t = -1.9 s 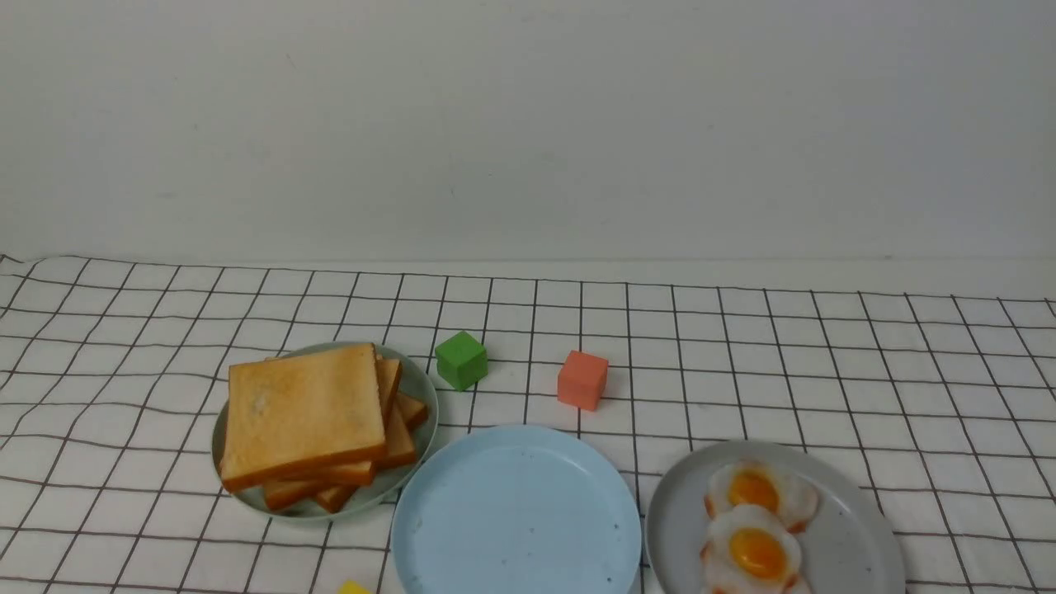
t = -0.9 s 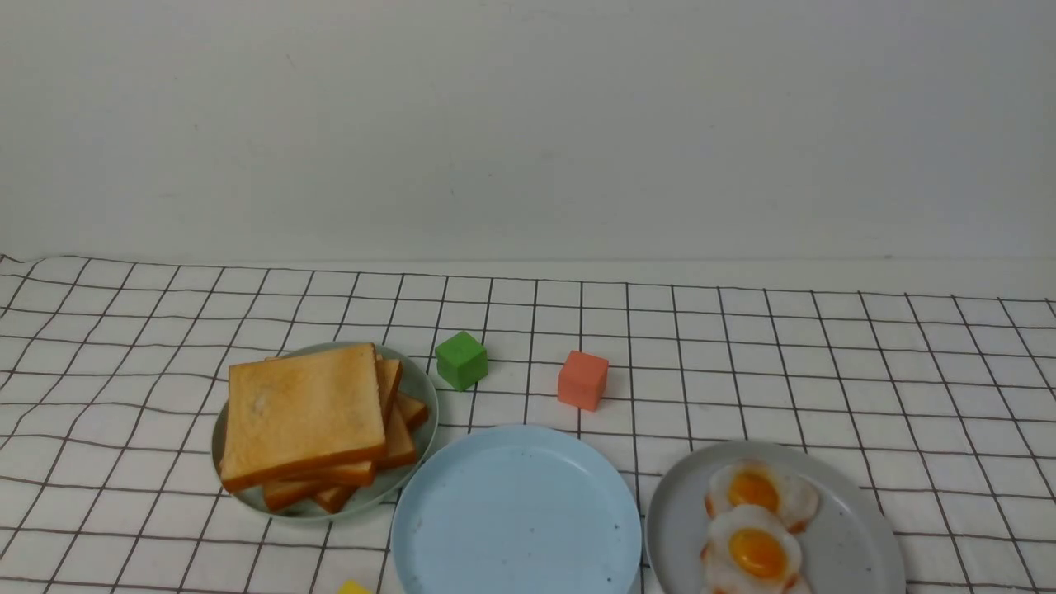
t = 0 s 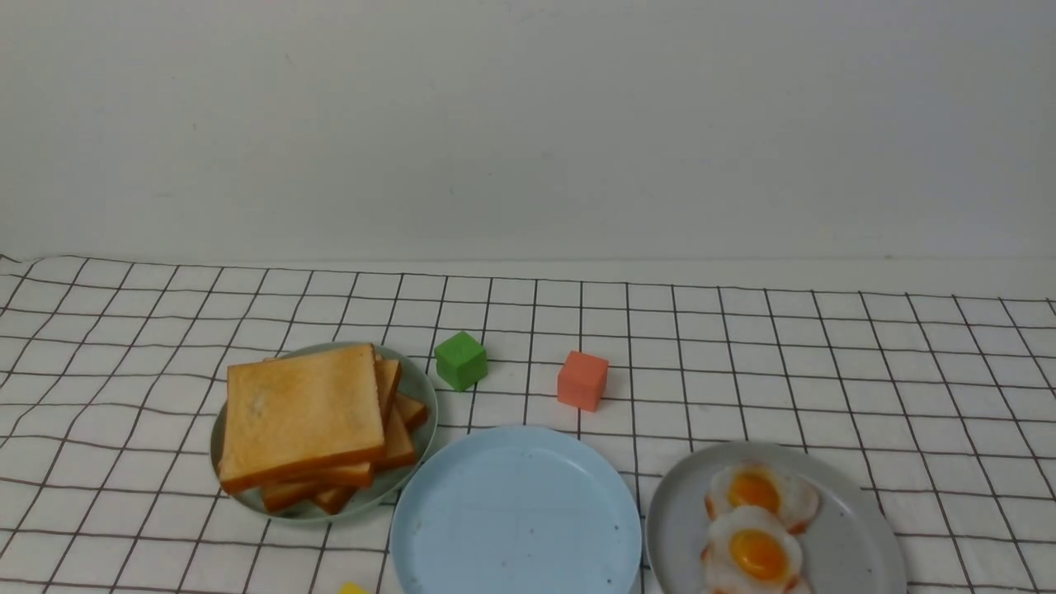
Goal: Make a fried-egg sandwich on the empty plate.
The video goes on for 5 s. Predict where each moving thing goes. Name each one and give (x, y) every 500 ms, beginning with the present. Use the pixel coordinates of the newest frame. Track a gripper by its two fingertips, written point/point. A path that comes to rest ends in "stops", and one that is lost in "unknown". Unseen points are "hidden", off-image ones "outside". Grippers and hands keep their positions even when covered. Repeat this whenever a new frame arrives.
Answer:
toast slice: (304, 414) (304, 414) (304, 414) (304, 414) (304, 414) (304, 414) (304, 414) (320, 353) (478, 419) (519, 490) (514, 524)
robot's left gripper: outside outside/(20, 314) (149, 451)/(188, 431) (129, 378)/(151, 357) (196, 363)/(225, 335) (224, 389)/(258, 353) (250, 387)/(268, 367) (261, 322)/(266, 317) (449, 324)/(454, 321) (483, 418)/(492, 415) (408, 406)/(466, 400)
robot's right gripper: outside outside (962, 410)/(999, 417) (872, 443)/(914, 435) (859, 431)/(900, 427) (854, 429)/(895, 425) (854, 429)/(895, 425) (854, 430)/(894, 427) (854, 438)/(893, 435) (855, 439)/(894, 435) (859, 453)/(899, 447)

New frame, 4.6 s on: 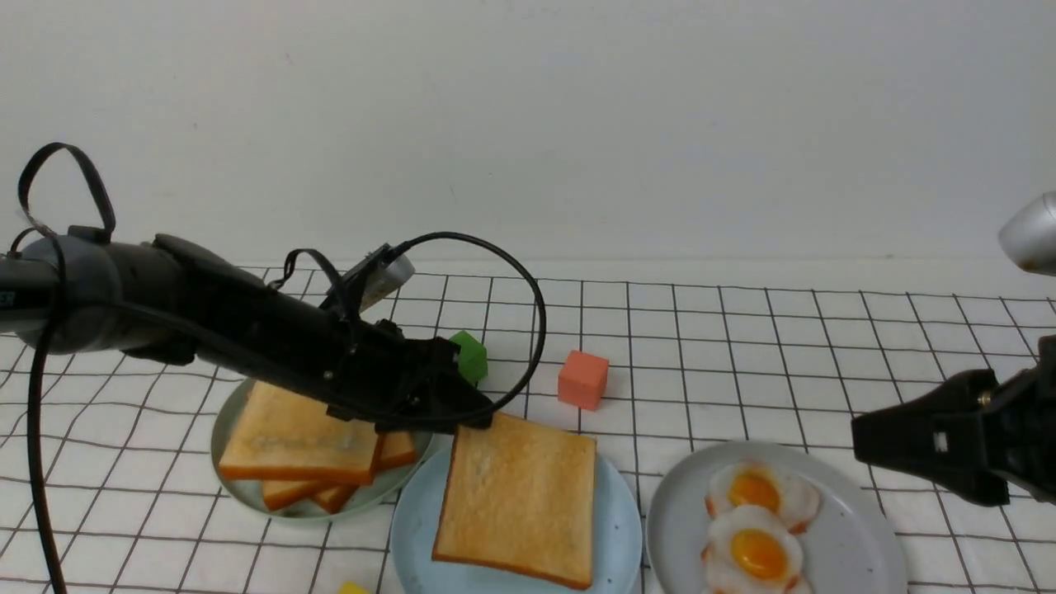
toast slice: (516, 500) (513, 530) stops
fried egg: (752, 553) (752, 553) (752, 553) (747, 551) (733, 540) stops
robot's left gripper: (476, 424)/(493, 418) (381, 366)/(443, 364) (486, 425)/(495, 432) (487, 545)/(487, 545) (487, 545)/(487, 545) (445, 570)/(445, 570) (437, 587)/(437, 587) outside outside (429, 588)/(430, 589) outside
robot's right gripper: (855, 439)/(894, 435) (859, 468)/(902, 464) (812, 527)/(859, 542) (766, 539)/(803, 555) (780, 546)/(780, 546) (792, 504)/(793, 504) (706, 530)/(746, 519) (760, 513)/(815, 524) outside outside/(780, 571) (738, 543)/(761, 526)

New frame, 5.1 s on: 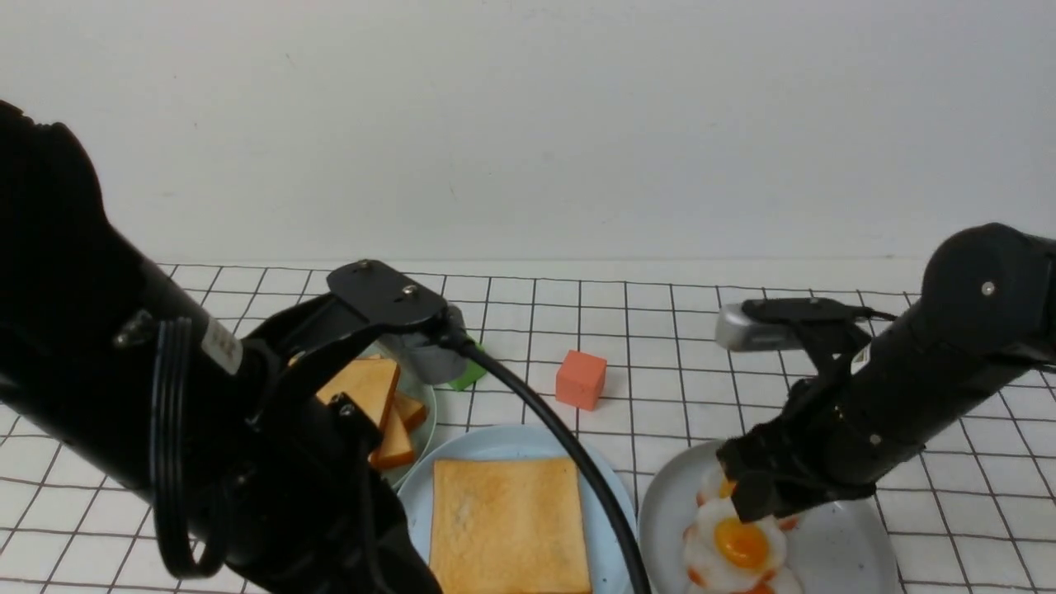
toast slice: (508, 530) (508, 530) (508, 530) (505, 530) (488, 530) (488, 530) (488, 530) (488, 530) (468, 527) stops
toast slice: (310, 421) (310, 421) (310, 421) (309, 421) (292, 421) (292, 421) (292, 421) (292, 421) (271, 419) stops
fried egg: (734, 545) (734, 543) (733, 543) (729, 545) (710, 543) (711, 540) (711, 540) (710, 540) (679, 529) (671, 497) (669, 460)
robot's right gripper: (737, 513)/(767, 507) (763, 503)/(808, 511) (749, 486)/(789, 482) (741, 538)/(789, 547) (739, 542)/(762, 549) (800, 502)/(800, 502) (724, 485)/(771, 506) (724, 529)/(774, 554) (712, 529)/(734, 541) (739, 524)/(748, 528) (753, 448)/(761, 450)

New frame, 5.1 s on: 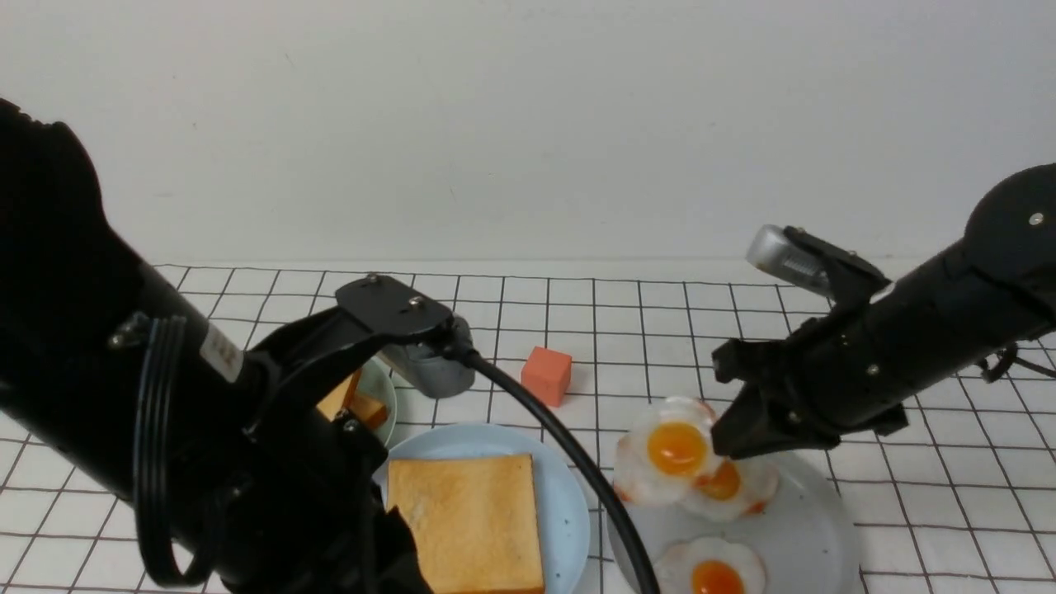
toast slice: (267, 419) (267, 419) (267, 419) (267, 419) (267, 419) (276, 413) (321, 410) (451, 437) (459, 483) (459, 513) (442, 515)
fried egg: (668, 452) (465, 485) (480, 503) (480, 503) (480, 503) (482, 503) (483, 503) (483, 503) hidden hidden hidden
robot's left gripper: outside outside (406, 481)/(429, 492) (201, 388)/(201, 388) (167, 446)/(202, 424) (202, 458)/(224, 445) (254, 417)/(260, 412) (396, 504)/(401, 498) (408, 560)/(414, 555) (386, 563)/(393, 557) (342, 570)/(399, 537)
robot's right gripper: (719, 442)/(727, 444) (513, 468)/(522, 470) (597, 411)/(660, 398) (688, 405)/(741, 375) (612, 562)/(659, 494) (616, 561)/(663, 492) (628, 574)/(675, 504) (630, 573)/(676, 503) (634, 581)/(680, 511) (636, 589)/(681, 517) (641, 578)/(676, 527)

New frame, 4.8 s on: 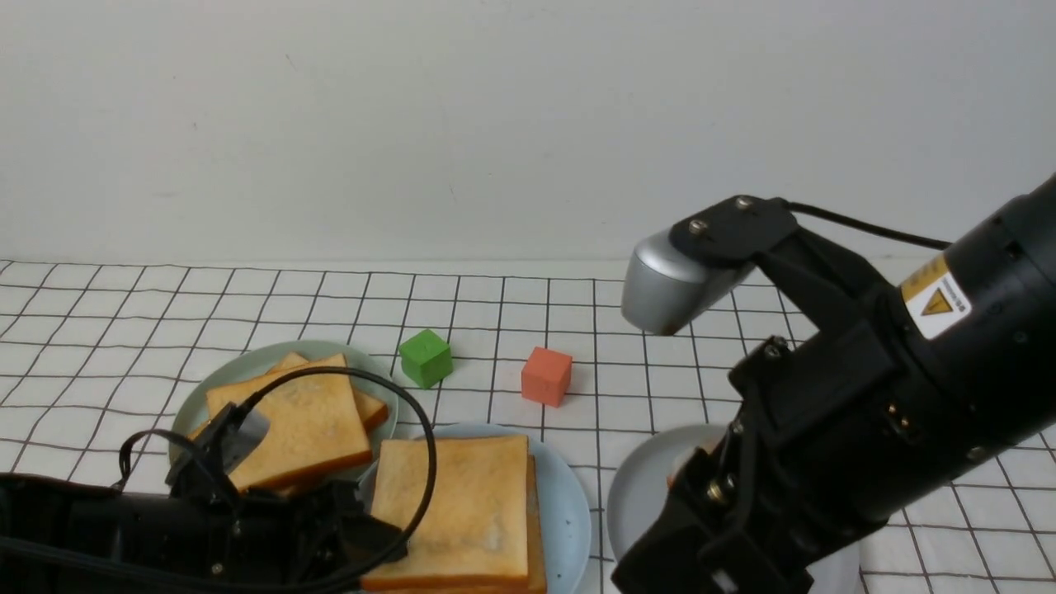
toast slice: (467, 526) (450, 533) (433, 540) (422, 545) stops
toast slice: (449, 511) (433, 519) (417, 527) (408, 531) stops
robot's left gripper: (369, 569)/(400, 545) (232, 536)/(301, 511) (233, 389)/(233, 389) (139, 490)/(139, 490) outside outside outside outside outside stops
robot's right gripper: (635, 587)/(680, 520) (658, 548)/(659, 547) (684, 474)/(685, 474) (896, 400)/(896, 400) (1045, 497)/(1046, 497) outside outside outside outside outside outside

